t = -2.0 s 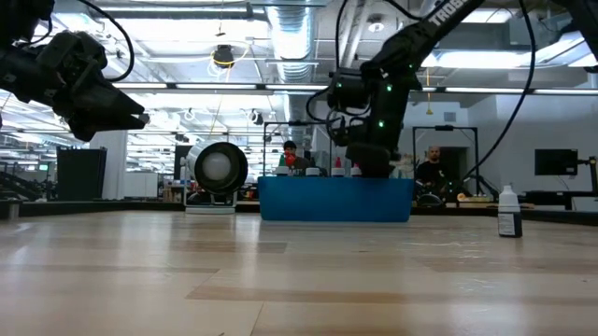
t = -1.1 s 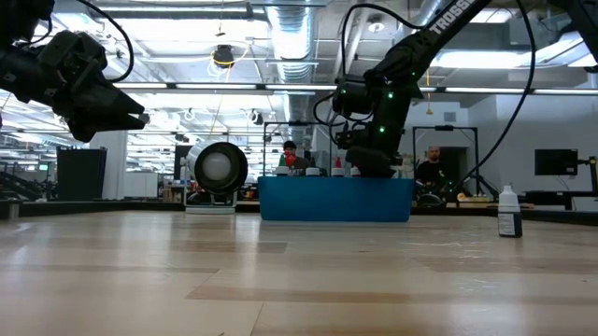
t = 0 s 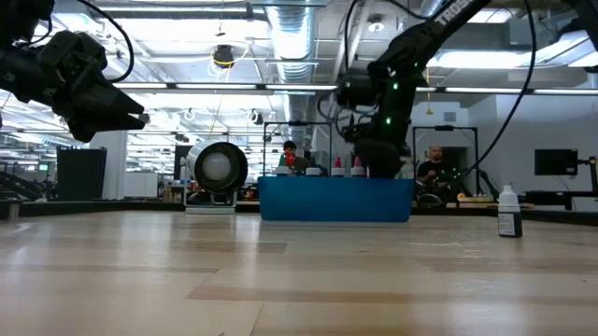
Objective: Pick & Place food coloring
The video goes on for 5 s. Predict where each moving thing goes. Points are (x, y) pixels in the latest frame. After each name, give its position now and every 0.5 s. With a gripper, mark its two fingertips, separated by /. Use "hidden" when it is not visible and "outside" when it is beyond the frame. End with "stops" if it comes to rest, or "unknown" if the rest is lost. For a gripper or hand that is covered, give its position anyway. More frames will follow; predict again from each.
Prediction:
dark food coloring bottle with white cap: (509, 213) (509, 213) (509, 213) (509, 213) (509, 213) (509, 213) (509, 213) (509, 213) (498, 205) (444, 165) (389, 126)
robot's right gripper: (375, 196)/(380, 194) (404, 123)/(406, 125) (500, 96)/(489, 105) (537, 151)/(521, 154) (537, 163)/(518, 169) (510, 162)/(494, 169) (519, 197)/(500, 199) (510, 221)/(494, 220) (513, 219)/(501, 218) (507, 199)/(502, 199) (395, 126)/(395, 126)

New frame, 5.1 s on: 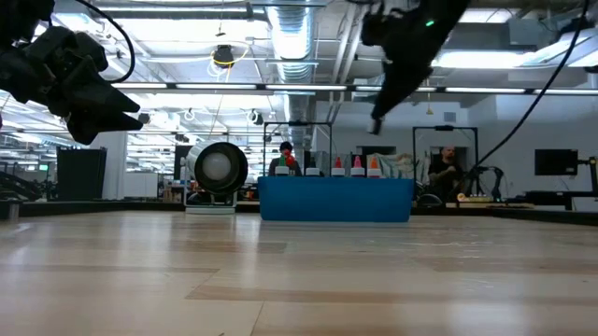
dark food coloring bottle with white cap: (378, 118) (360, 134) hidden hidden hidden hidden hidden hidden hidden hidden hidden
robot's left gripper: (141, 128)/(138, 113) (142, 128)/(138, 113) (142, 128)/(138, 114) (142, 128)/(138, 114) (142, 128)/(138, 114) (142, 128)/(138, 114) (142, 128)/(138, 114) (145, 121)/(141, 106) (150, 79)/(137, 61) (151, 67)/(136, 48) (150, 49)/(132, 30)
robot's right gripper: (378, 119)/(379, 119) (360, 132)/(362, 132) (365, 184)/(366, 184) (368, 194)/(370, 192) (367, 194)/(369, 193) (362, 157)/(364, 155) (396, 70)/(398, 71) (449, 97)/(452, 100) (455, 94)/(454, 100) (490, 54)/(485, 63) (495, 50)/(488, 59)

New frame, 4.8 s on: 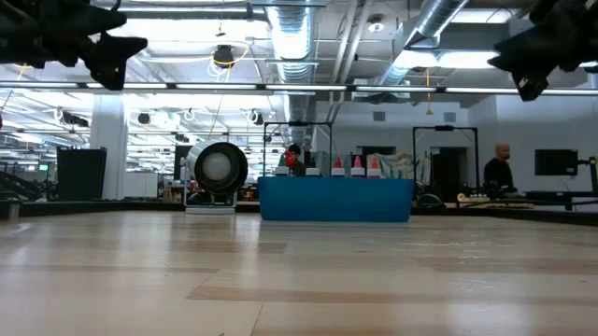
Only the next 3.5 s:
robot's left gripper: (148, 45)/(129, 24) (154, 74)/(138, 56) (157, 81)/(144, 63) (157, 87)/(144, 70) stops
robot's right gripper: (494, 55)/(487, 64) (491, 60)/(484, 70) (492, 81)/(484, 90) stops

